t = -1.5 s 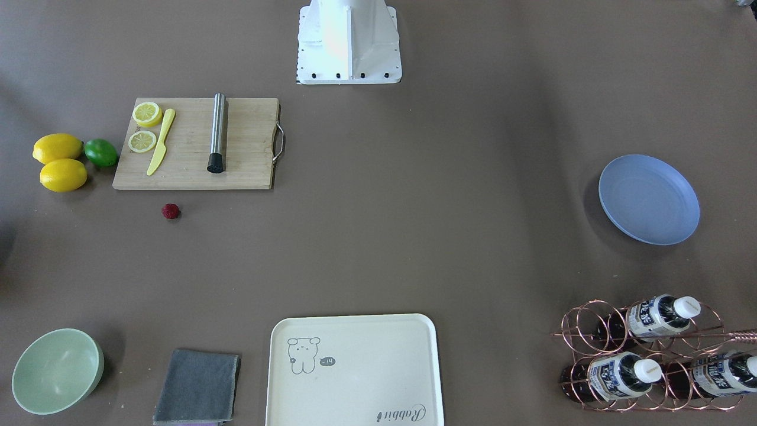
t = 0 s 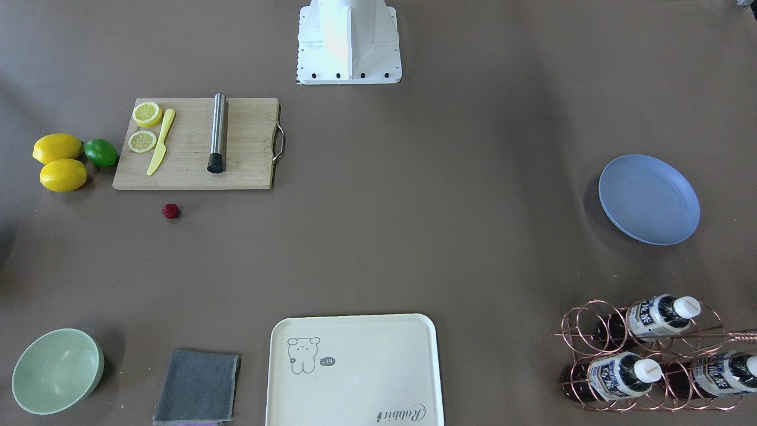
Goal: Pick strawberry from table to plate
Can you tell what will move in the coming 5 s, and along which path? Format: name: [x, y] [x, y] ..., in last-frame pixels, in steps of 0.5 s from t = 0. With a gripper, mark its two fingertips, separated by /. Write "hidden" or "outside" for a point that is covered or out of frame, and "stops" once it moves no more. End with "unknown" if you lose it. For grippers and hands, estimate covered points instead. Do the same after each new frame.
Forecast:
blue plate: [649, 199] [649, 199] [649, 199] [649, 199] [649, 199] [649, 199] [649, 199] [632, 199] [605, 200] [570, 200] [479, 192]
robot's left gripper: outside outside outside outside outside/[738, 184] [728, 209]/[690, 203] [709, 210]/[676, 204] [692, 208]/[688, 208] [679, 209]/[676, 209] [620, 193]/[618, 193] [518, 180]/[517, 180]
robot's right gripper: outside outside outside outside outside outside outside outside outside [14, 174]/outside [115, 189]/[72, 197]

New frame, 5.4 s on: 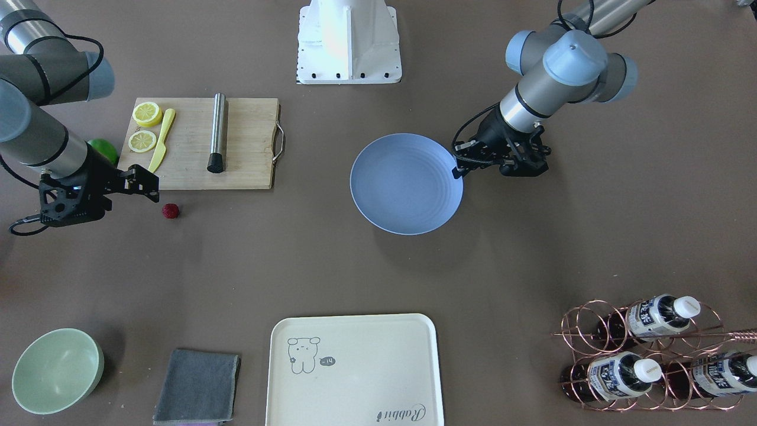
blue plate: [406, 185] [392, 181] [378, 178] [377, 181] stops
red strawberry: [170, 211] [170, 211] [171, 211] [175, 209] [187, 207] [255, 196] [323, 185] [358, 180] [367, 182] stops
robot's left gripper: [457, 175]/[455, 175] [434, 172]/[433, 172] [427, 169]/[426, 168] [426, 167]/[422, 167] [429, 167]/[418, 166] [495, 182]/[468, 181] [600, 202]/[568, 199] [664, 205]/[626, 202] [673, 203]/[634, 199] stops
robot's right gripper: [164, 197]/[123, 204] [184, 198]/[145, 205] [192, 203]/[157, 210] [186, 206]/[172, 209] [200, 204]/[186, 207] [264, 197]/[249, 199] [341, 182]/[327, 183] [372, 175]/[358, 176] [379, 180]/[366, 181] [382, 183]/[362, 184] [388, 183]/[348, 185]

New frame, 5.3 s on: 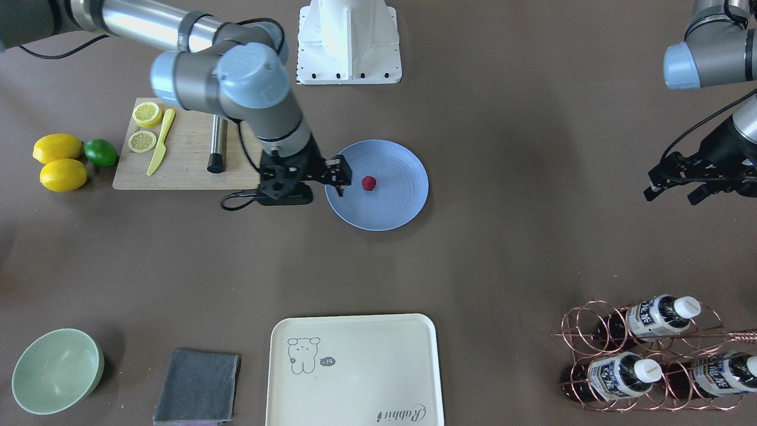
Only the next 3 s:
robot's left gripper: [691, 202]/[649, 198] outside/[734, 183] outside stops
robot's right gripper: [335, 193]/[293, 195] [139, 201]/[92, 210] outside outside stops

